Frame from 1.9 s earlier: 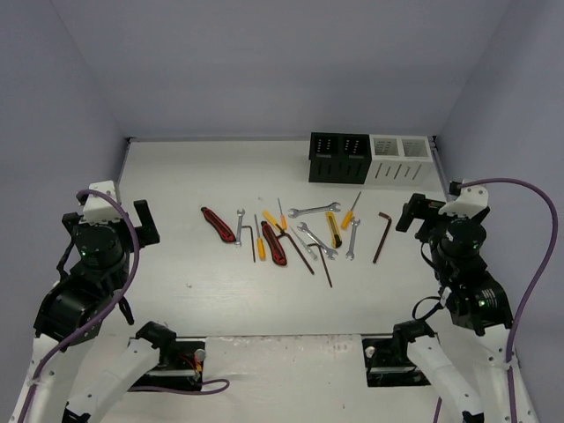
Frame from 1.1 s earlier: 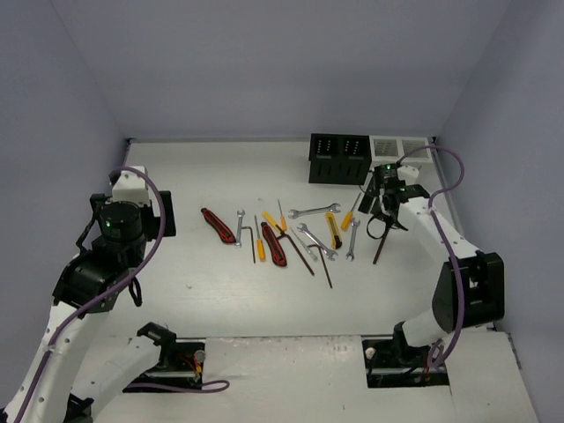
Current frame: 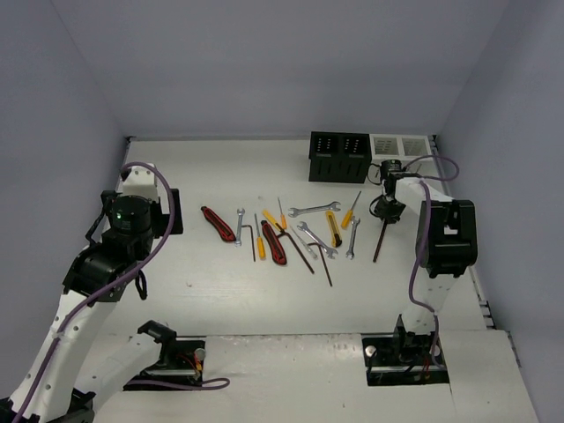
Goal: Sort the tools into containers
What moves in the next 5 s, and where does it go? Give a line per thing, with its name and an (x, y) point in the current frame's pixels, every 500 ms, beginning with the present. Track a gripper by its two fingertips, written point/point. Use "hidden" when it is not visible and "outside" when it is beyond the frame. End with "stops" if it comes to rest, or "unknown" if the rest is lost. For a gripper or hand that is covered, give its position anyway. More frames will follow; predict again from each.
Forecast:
large brown hex key: (382, 236) (388, 215) (413, 152) (418, 143) (420, 137) hidden hidden (420, 146) stops
robot's left gripper: (137, 211)/(174, 210) (142, 203)/(179, 203) (137, 202)/(175, 200) (133, 206)/(170, 203) (140, 205)/(177, 204) (141, 205)/(177, 204) (141, 208)/(177, 207) (143, 199)/(180, 199) (149, 202)/(185, 204) (150, 210)/(186, 212) (150, 211)/(186, 214)
robot's right gripper: (384, 222)/(388, 224) (399, 200)/(400, 200) (444, 112)/(445, 112) (445, 115)/(446, 115) (445, 99)/(446, 99) (425, 126)/(426, 126) (409, 133)/(425, 140) (353, 126)/(373, 126) (298, 230)/(310, 225) (292, 238)/(300, 234) (292, 244)/(297, 241)

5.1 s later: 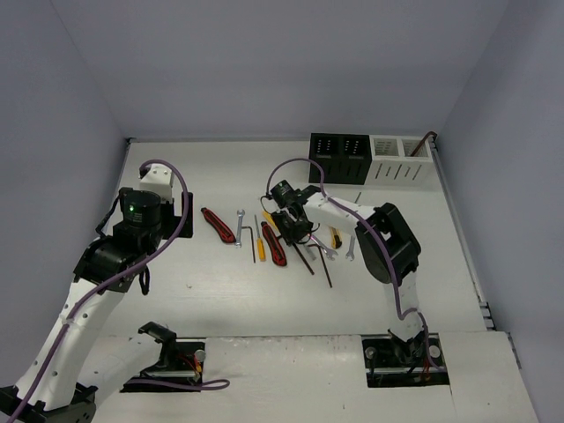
large brown hex key: (297, 251) (297, 250) (301, 237) (398, 153) (420, 135) (419, 140) hidden hidden (418, 146) stops
robot's left gripper: (150, 211)/(186, 214) (151, 215)/(186, 219) (149, 217)/(185, 220) (147, 216)/(183, 218) (140, 215)/(177, 216) (138, 215)/(174, 215) (138, 215)/(175, 215) (134, 215)/(172, 214) (140, 209)/(177, 209) stops
robot's right gripper: (291, 244)/(297, 241) (292, 243)/(293, 242) (299, 226)/(299, 226) (405, 124)/(405, 124) (444, 100)/(444, 100) (432, 122)/(432, 122) (418, 138)/(423, 141) (419, 118)/(430, 124) (338, 213)/(349, 214) (322, 249)/(330, 249) (320, 254)/(325, 253)

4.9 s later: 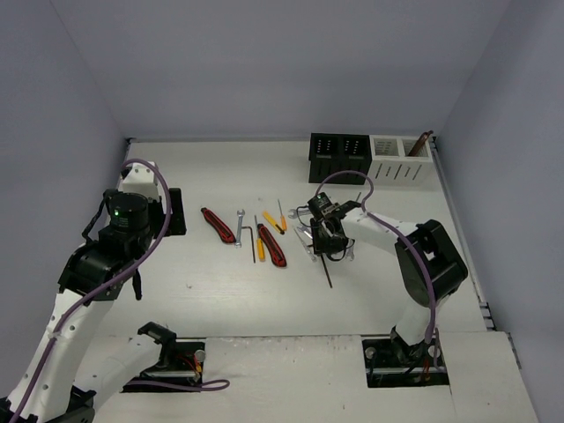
medium brown hex key: (323, 263) (322, 248) (322, 233) (341, 210) (376, 176) (412, 142) (415, 144) stops
clear-handled screwdriver: (306, 246) (301, 247) (296, 248) stops
robot's left gripper: (142, 210)/(179, 209) (143, 212)/(180, 212) (141, 212)/(178, 212) (141, 212)/(178, 212) (144, 217)/(181, 216) (145, 217)/(181, 216) (147, 217)/(183, 216) (150, 217)/(186, 217) (202, 222)/(219, 220) (241, 240)/(250, 239) (248, 248)/(255, 247)
robot's right gripper: (321, 255)/(327, 254) (316, 256)/(320, 256) (320, 252)/(320, 252) (396, 127)/(396, 127) (442, 109)/(442, 109) (428, 118)/(428, 118) (417, 131)/(425, 135) (377, 119)/(388, 122) (338, 202)/(349, 203) (348, 207)/(360, 209) (350, 212)/(361, 214)

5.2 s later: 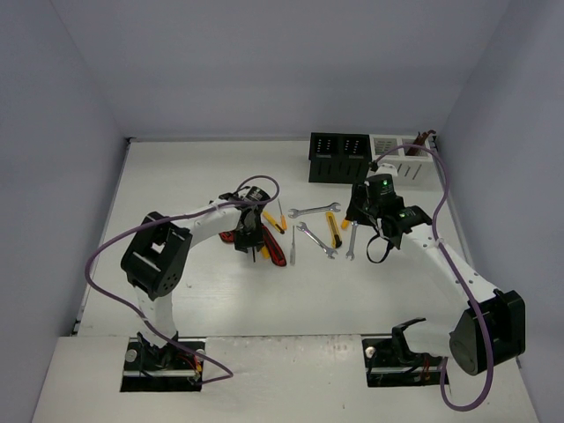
small brown hex key: (251, 241) (250, 242) (246, 241) (259, 200) (273, 196) (283, 200) (292, 195) (334, 169) (412, 126) (416, 131) hidden
robot's left gripper: (250, 251)/(256, 250) (252, 252)/(252, 252) (249, 242)/(249, 242) (261, 208)/(261, 208) (273, 213)/(273, 213) (278, 215)/(278, 215) (276, 212)/(278, 213) (243, 201)/(271, 211) (192, 208)/(225, 209) (173, 209)/(207, 207) (171, 210)/(205, 207)
robot's right gripper: (350, 212)/(362, 215) (350, 213)/(362, 216) (337, 199)/(348, 202) (307, 179)/(322, 182) (286, 178)/(300, 178) (279, 179)/(287, 179) (284, 178)/(284, 178) (351, 141)/(351, 141) (431, 107)/(431, 107) (424, 128)/(424, 128) (413, 127)/(428, 132)

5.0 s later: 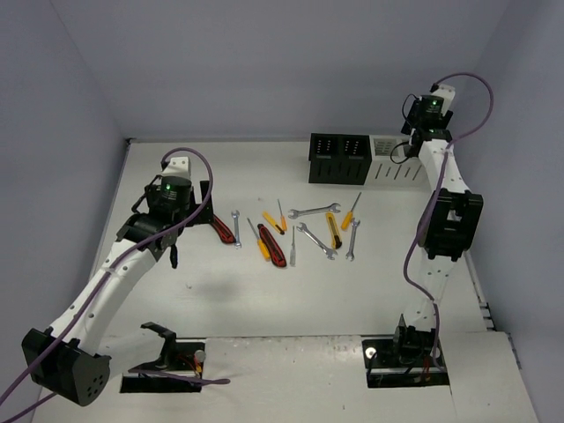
silver wrench: (352, 239) (352, 239) (352, 239) (352, 239) (353, 239) (359, 238) (382, 165) (392, 142) hidden hidden (388, 147)
robot's left gripper: (172, 210)/(205, 207) (169, 208)/(203, 207) (170, 211)/(204, 209) (167, 218)/(201, 216) (166, 223)/(200, 220) (166, 223)/(200, 221) (167, 223)/(201, 221) (167, 223)/(201, 221) (167, 225)/(201, 222) (165, 224)/(199, 221) (161, 224)/(195, 220)
robot's right gripper: (413, 127)/(428, 133) (372, 154)/(390, 158) (354, 215)/(365, 218) (352, 233)/(360, 235) (354, 233)/(358, 234) (362, 231)/(363, 231) (381, 159)/(382, 159) (404, 113)/(405, 113) (394, 117)/(395, 118) (386, 141)/(387, 141) (382, 136)/(396, 139)

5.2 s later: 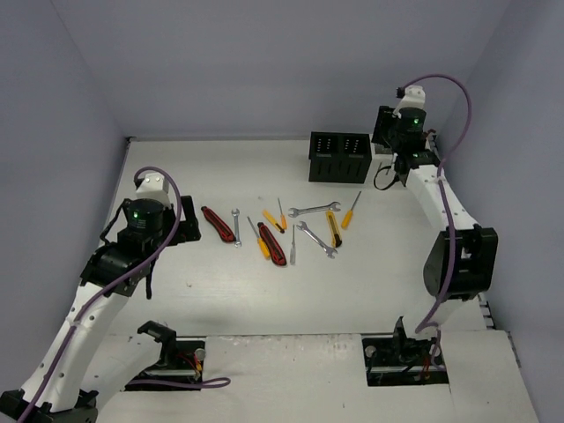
silver wrench: (317, 241) (317, 241) (317, 241) (317, 241) (317, 241) (331, 217) (376, 141) (388, 133) (382, 142) stops
robot's left gripper: (161, 225)/(195, 221) (169, 223)/(203, 223) (174, 225)/(207, 228) (172, 227)/(206, 231) (173, 227)/(206, 232) (171, 227)/(205, 232) (171, 227)/(204, 231) (170, 227)/(204, 230) stops
robot's right gripper: (378, 130)/(394, 132) (314, 214)/(326, 209) (305, 235)/(315, 230) (306, 237)/(314, 232) (310, 238)/(311, 238) (311, 224)/(312, 223) (373, 124)/(375, 124) (395, 104)/(397, 105) (382, 142)/(384, 143) (375, 124)/(392, 125) (313, 180)/(329, 171)

